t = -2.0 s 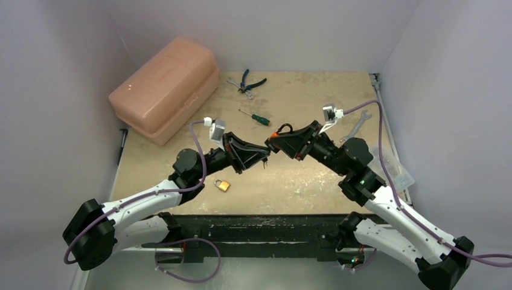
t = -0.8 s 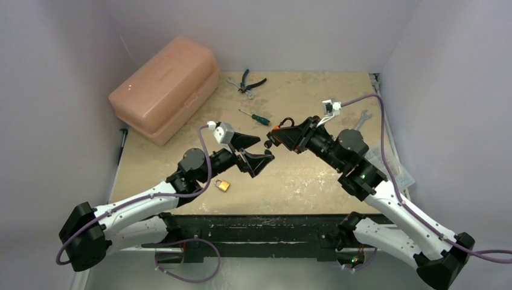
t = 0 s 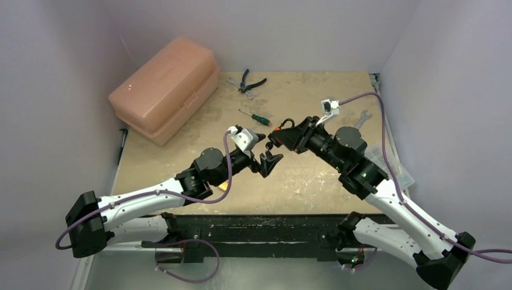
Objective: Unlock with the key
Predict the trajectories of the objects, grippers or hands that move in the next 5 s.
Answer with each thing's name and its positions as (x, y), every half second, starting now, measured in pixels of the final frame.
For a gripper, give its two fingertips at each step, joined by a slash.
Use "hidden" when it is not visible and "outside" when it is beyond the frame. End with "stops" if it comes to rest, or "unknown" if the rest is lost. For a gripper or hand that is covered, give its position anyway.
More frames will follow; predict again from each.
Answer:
orange padlock with black shackle: (282, 127) (280, 130) (279, 131) (277, 134) (274, 139) (273, 140) stops
robot's left gripper: (266, 135)/(283, 154) (270, 133)/(285, 149) (272, 131)/(286, 145) (273, 134)/(283, 144) (269, 137)/(279, 148) (269, 139)/(278, 150) (270, 140)/(279, 151) (269, 142)/(278, 154) (273, 146)/(280, 158) (268, 140)/(277, 151) (271, 142)/(280, 153)
robot's right gripper: (275, 131)/(278, 130) (273, 134)/(276, 133) (271, 135)/(275, 135) (266, 133)/(281, 129) (273, 127)/(287, 122) (276, 126)/(280, 124) (276, 137)/(277, 137) (275, 136)/(276, 136) (274, 137)/(275, 137) (282, 149)/(286, 145) (276, 141)/(292, 137)

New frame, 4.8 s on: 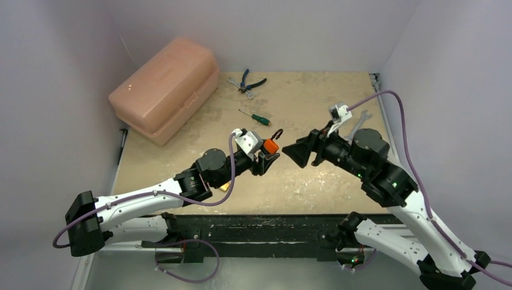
orange padlock with black shackle: (273, 143) (276, 145) (278, 145) (279, 147) (280, 147) (280, 150) (282, 151) (285, 151) (288, 150) (291, 150) (294, 150)
black-headed keys on a ring: hidden hidden hidden hidden hidden (271, 166) (274, 165) (277, 165) (280, 164) (281, 162) (283, 160)
robot's left gripper: (270, 142)/(279, 152) (273, 144)/(282, 155) (276, 144)/(285, 155) (278, 145)/(286, 156) (278, 145)/(287, 156) (277, 147)/(285, 158) (255, 140)/(274, 161) (231, 146)/(251, 164) (222, 144)/(243, 161) stops
robot's right gripper: (282, 147)/(296, 140) (273, 136)/(289, 135) (270, 131)/(285, 131) (269, 131)/(280, 130) (270, 137)/(276, 137) (271, 138)/(273, 137) (276, 149)/(278, 148) (280, 147)/(282, 147) (281, 141)/(283, 141) (289, 141)/(290, 141) (285, 138)/(302, 142)

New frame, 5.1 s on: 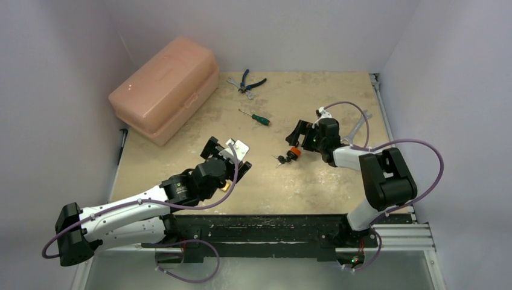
small brass padlock: (222, 185) (222, 185) (222, 185) (222, 185) hidden hidden hidden hidden (241, 169) (255, 151) (260, 146)
robot's left gripper: (220, 144)/(241, 160) (214, 142)/(237, 156) (196, 133)/(221, 139) (184, 131)/(209, 132) (182, 131)/(206, 131) (180, 131)/(203, 131) (179, 131)/(203, 130) (182, 130)/(205, 131) (191, 130)/(212, 131) (220, 132)/(236, 135) (247, 136)/(257, 140)
robot's right gripper: (287, 138)/(304, 143) (291, 136)/(311, 139) (263, 151)/(284, 147) (229, 184)/(246, 168) (221, 193)/(233, 177) (221, 194)/(229, 182) (222, 192)/(227, 184) (228, 190)/(235, 183) (236, 179)/(244, 173) (252, 159)/(261, 153) (258, 153)/(267, 147)

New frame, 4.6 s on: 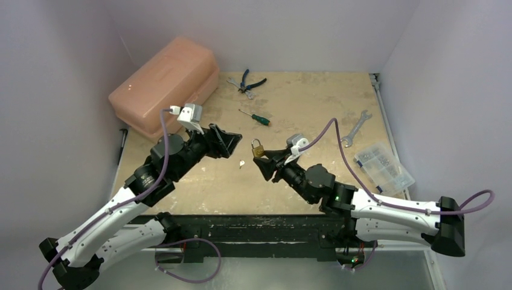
small brass padlock: (258, 148) (260, 146) (263, 143) (263, 143) (263, 142) (263, 143) (256, 144) (243, 140) (229, 135) (229, 141) (222, 149)
robot's left gripper: (225, 131)/(241, 134) (249, 137)/(259, 141) (257, 141)/(264, 144) (262, 141)/(266, 142) (264, 143)/(268, 144) (265, 143)/(267, 144) (260, 146)/(262, 146) (247, 134)/(248, 134) (230, 136)/(232, 135) (232, 142)/(233, 141) (224, 146)/(226, 145)
robot's right gripper: (255, 157)/(263, 151) (258, 152)/(267, 147) (260, 152)/(269, 146) (260, 152)/(269, 145) (260, 152)/(269, 145) (259, 153)/(270, 144) (267, 149)/(286, 138) (268, 137)/(287, 132) (249, 148)/(264, 143) (241, 155)/(253, 151) (237, 160)/(247, 157)

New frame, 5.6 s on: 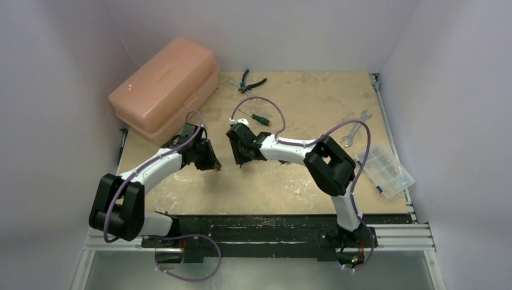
small silver key: (242, 164) (242, 164) hidden hidden hidden hidden (255, 146) (254, 141) (248, 138) (241, 136) (238, 135)
robot's left gripper: (217, 166)/(219, 165) (217, 167)/(220, 166) (217, 167)/(222, 166) (214, 167)/(225, 165) (208, 160)/(219, 158) (214, 138)/(228, 135) (235, 149)/(243, 142) (243, 150)/(242, 139) (243, 148)/(238, 136) (242, 145)/(236, 135) (241, 144)/(236, 134)
robot's right gripper: (238, 159)/(245, 157) (243, 159)/(243, 159) (251, 160)/(252, 160) (254, 158)/(254, 158) (254, 151)/(254, 151) (255, 143)/(255, 143) (259, 137)/(259, 137) (255, 133)/(255, 133) (247, 129)/(247, 129) (241, 129)/(242, 129) (238, 129)/(239, 129)

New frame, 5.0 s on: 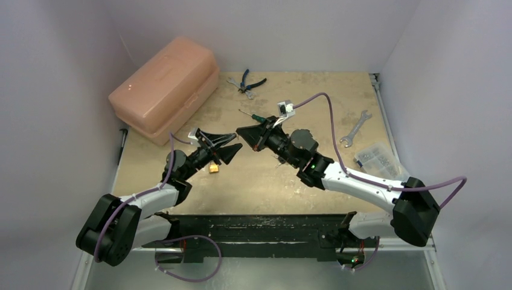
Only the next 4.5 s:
small silver key: (238, 135) (236, 139) (235, 140) (236, 142) (236, 142) (237, 142) (237, 142) (239, 134) (239, 124) (238, 126)
robot's left gripper: (241, 144)/(236, 134) (241, 144)/(235, 135) (239, 143)/(235, 136) (237, 142)/(236, 139) (235, 141)/(234, 139) (234, 140)/(233, 138) (234, 140)/(234, 140) (236, 137)/(236, 137) (234, 118)/(235, 118) (235, 119)/(235, 120)
robot's right gripper: (238, 129)/(238, 128) (236, 132)/(236, 132) (235, 134)/(235, 134) (236, 137)/(237, 137) (238, 139)/(238, 139) (239, 140)/(240, 140) (239, 140)/(240, 140) (243, 143)/(250, 138) (254, 141)/(263, 135) (251, 132)/(260, 125)

